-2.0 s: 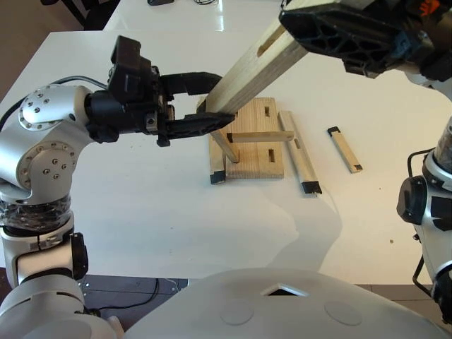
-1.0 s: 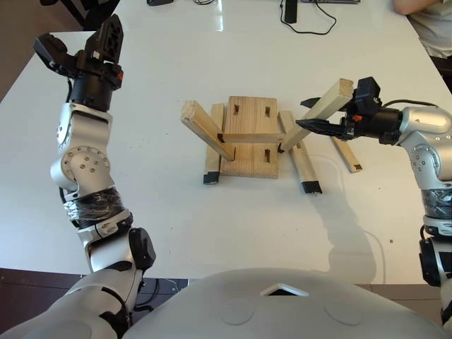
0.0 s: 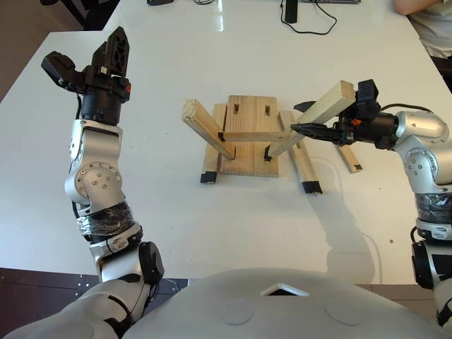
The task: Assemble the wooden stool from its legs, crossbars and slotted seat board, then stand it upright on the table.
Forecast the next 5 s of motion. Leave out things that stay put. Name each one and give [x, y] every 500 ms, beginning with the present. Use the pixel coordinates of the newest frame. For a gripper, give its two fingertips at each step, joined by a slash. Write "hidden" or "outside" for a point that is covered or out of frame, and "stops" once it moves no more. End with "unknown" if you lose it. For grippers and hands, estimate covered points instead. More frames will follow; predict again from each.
wooden leg with black tip: [210, 131] [210, 131] [208, 129] [207, 126] [206, 124] [206, 123] [207, 118] [206, 118] [204, 121] stops
wooden leg with black tip: [311, 121] [305, 124] [300, 124] [297, 122] [295, 120] [294, 119] [293, 119] [293, 120] [292, 123] [288, 122] [281, 119]
short wooden crossbar: [254, 136] [253, 136] [252, 133] [251, 131] [250, 128] [249, 127] [250, 124] [249, 125] [247, 129] stops
left gripper: [108, 40]/[121, 26] [196, 32]/[222, 58] [245, 64]/[267, 102] [255, 95]/[269, 127] [256, 108]/[267, 135] [258, 113]/[266, 137] [259, 110]/[262, 132] stops
right gripper: [293, 107]/[290, 126] [285, 112]/[283, 133] [279, 113]/[278, 135] [277, 111]/[275, 133] [275, 110]/[273, 131] [274, 109]/[272, 130] [274, 109]/[272, 130] [273, 111]/[271, 132] [272, 114]/[271, 134] [267, 113]/[266, 133] [261, 110]/[260, 130]

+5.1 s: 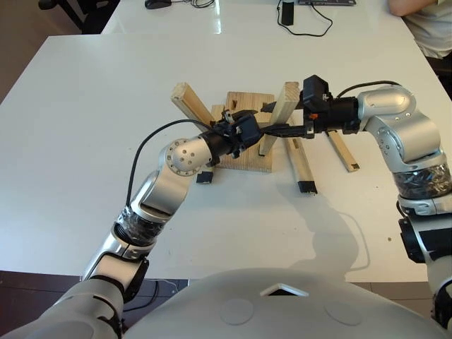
slotted wooden seat board: [246, 131] [246, 130] [245, 129] [246, 128] [249, 125] [252, 123] stops
wooden leg with black tip: [201, 120] [196, 119] [192, 118] [190, 116] [194, 112] [197, 108] [202, 107] stops
wooden leg with black tip: [280, 118] [280, 116] [280, 115] [282, 113] [288, 111] [293, 109] [297, 107] [298, 100] stops
short wooden crossbar: [244, 126] [241, 129] [237, 132] [236, 134] [240, 133] [242, 136] [238, 155] [237, 158] [237, 158] [237, 159] [234, 163]
left gripper: [258, 112]/[261, 131] [254, 100]/[263, 126] [250, 89]/[264, 121] [216, 73]/[236, 99] [138, 48]/[165, 53] [89, 36]/[119, 26] [155, 75]/[175, 76] [135, 66]/[158, 60] [120, 49]/[143, 38] [127, 51]/[150, 41] [126, 52]/[149, 42]
right gripper: [260, 109]/[258, 129] [260, 108]/[259, 128] [260, 106]/[260, 126] [262, 104]/[262, 124] [268, 102]/[267, 121] [276, 97]/[273, 119] [287, 86]/[282, 115] [301, 47]/[292, 84] [238, 128]/[238, 158] [234, 146]/[234, 166] [236, 155]/[235, 168]

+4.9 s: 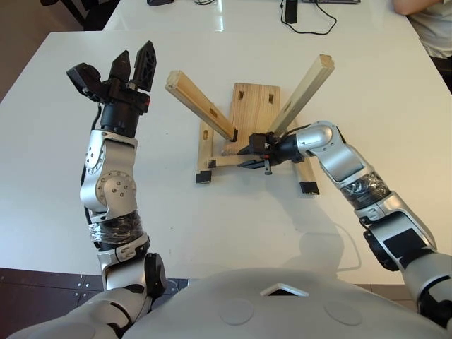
short wooden crossbar: [236, 160] [226, 174] [215, 189] [208, 201] [207, 205] [207, 204] [207, 204] [207, 204] [200, 207] [181, 204] [159, 184]
left gripper: [127, 49]/[150, 40] [124, 61]/[145, 50] [120, 72]/[140, 60] [123, 85]/[143, 73] [119, 127]/[139, 116] [154, 171]/[172, 177] [211, 198]/[226, 224] [223, 200]/[235, 228] [218, 206]/[226, 237] [195, 191]/[197, 223] [170, 136]/[172, 165]
right gripper: [237, 153]/[237, 165] [228, 167]/[228, 180] [220, 181]/[218, 195] [212, 192]/[210, 207] [222, 181]/[219, 206] [248, 174]/[244, 201] [272, 177]/[265, 200] [267, 178]/[261, 200] [263, 177]/[257, 198] [260, 176]/[252, 197] [256, 176]/[246, 196]

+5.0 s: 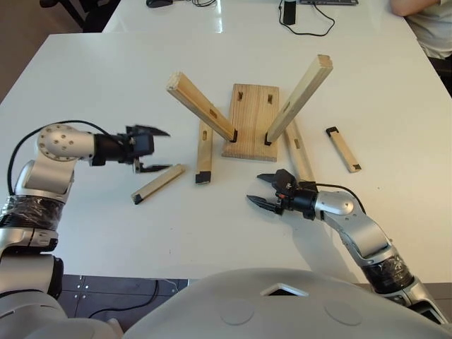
wooden leg with black tip: [203, 107] [204, 107] [204, 107] [204, 107] [204, 107] [205, 105] [206, 104] [205, 100] [202, 93] [208, 94] [211, 97]
wooden leg with black tip: [300, 99] [302, 100] [302, 100] [302, 100] [301, 100] [300, 100] [299, 100] [298, 101] [298, 102] [300, 98] [312, 84]
short wooden crossbar: [159, 184] [159, 184] [159, 184] [179, 160] stops
left gripper: [170, 136]/[172, 165] [121, 153]/[132, 179] [126, 176]/[131, 203] [159, 157]/[171, 182] [175, 144]/[192, 169] [188, 116]/[208, 141] [200, 89]/[224, 112] [204, 76]/[228, 95] [203, 71]/[221, 83] [208, 74]/[224, 84] [209, 78]/[227, 88]
right gripper: [256, 176]/[246, 196] [260, 175]/[249, 194] [260, 175]/[248, 192] [264, 166]/[251, 183] [281, 136]/[267, 152] [285, 108]/[272, 122] [289, 80]/[278, 93] [290, 71]/[280, 82] [292, 73]/[282, 84] [294, 67]/[284, 77] [307, 48]/[297, 57]

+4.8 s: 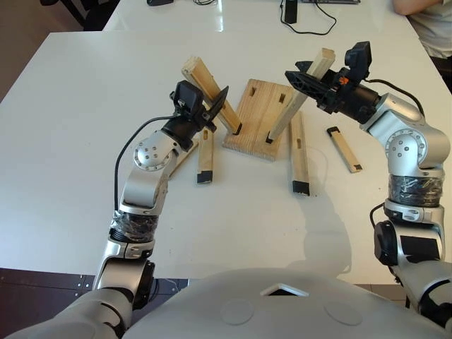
slotted wooden seat board: [259, 119] [259, 118] [250, 117] [238, 118] [238, 117] [229, 118] [222, 118] stops
wooden leg with black tip: [213, 95] [209, 99] [199, 103] [188, 101] [188, 99] [177, 104] [168, 109] [168, 109] [171, 107] stops
wooden leg with black tip: [302, 95] [328, 67] [345, 88] [349, 157] [359, 177] [366, 180] [364, 179] [352, 165] [335, 154] [317, 150] [309, 150]
wooden leg with black tip: [206, 144] [205, 145] [202, 145] [197, 145] [196, 144] [190, 145] [186, 145] stops
short wooden crossbar: [179, 160] [179, 160] [177, 160] [175, 160] [174, 160] [172, 160] stops
left gripper: [211, 76]/[228, 86] [207, 82]/[225, 91] [194, 85]/[213, 94] [181, 84]/[199, 91] [180, 82]/[199, 89] [168, 89]/[187, 94] [159, 94]/[178, 98] [159, 94]/[178, 98] [161, 92]/[180, 96] stops
right gripper: [295, 63]/[285, 72] [326, 25]/[314, 34] [339, 43]/[332, 51] [331, 109]/[327, 116] [346, 112]/[334, 126] [373, 131]/[355, 158] [375, 169]/[362, 191] [368, 171]/[356, 181] [343, 167]/[335, 165] [313, 168]/[313, 152] [325, 159]/[316, 157]

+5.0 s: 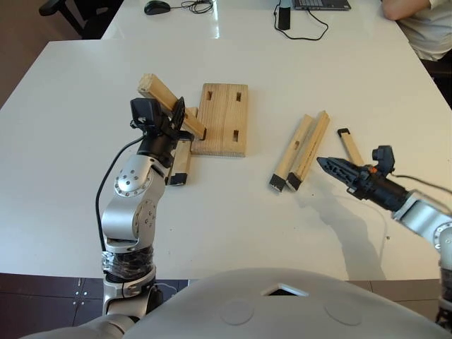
wooden leg with black tip: [172, 107] [174, 106] [175, 105] [174, 105] [174, 102] [172, 97] [169, 92] [201, 92] [233, 92] [252, 94] [261, 95]
wooden leg with black tip: [309, 150] [311, 152] [313, 153] [309, 150] [308, 146] [315, 142] [322, 139] stops
left gripper: [164, 93]/[183, 97] [166, 90]/[185, 95] [166, 89]/[185, 93] [165, 89]/[184, 94] [162, 83]/[181, 87] [152, 69]/[172, 68] [143, 55]/[162, 49] [171, 53]/[190, 46] [198, 52]/[218, 43] [214, 54]/[233, 45] [213, 68]/[229, 62]
right gripper: [325, 159]/[316, 157] [314, 153]/[304, 164] [315, 150]/[301, 166] [322, 151]/[304, 157] [318, 147]/[298, 148] [325, 138]/[303, 141] [332, 129]/[309, 134] [307, 114]/[287, 129] [281, 99]/[265, 124] [268, 94]/[253, 121] [279, 100]/[262, 117]

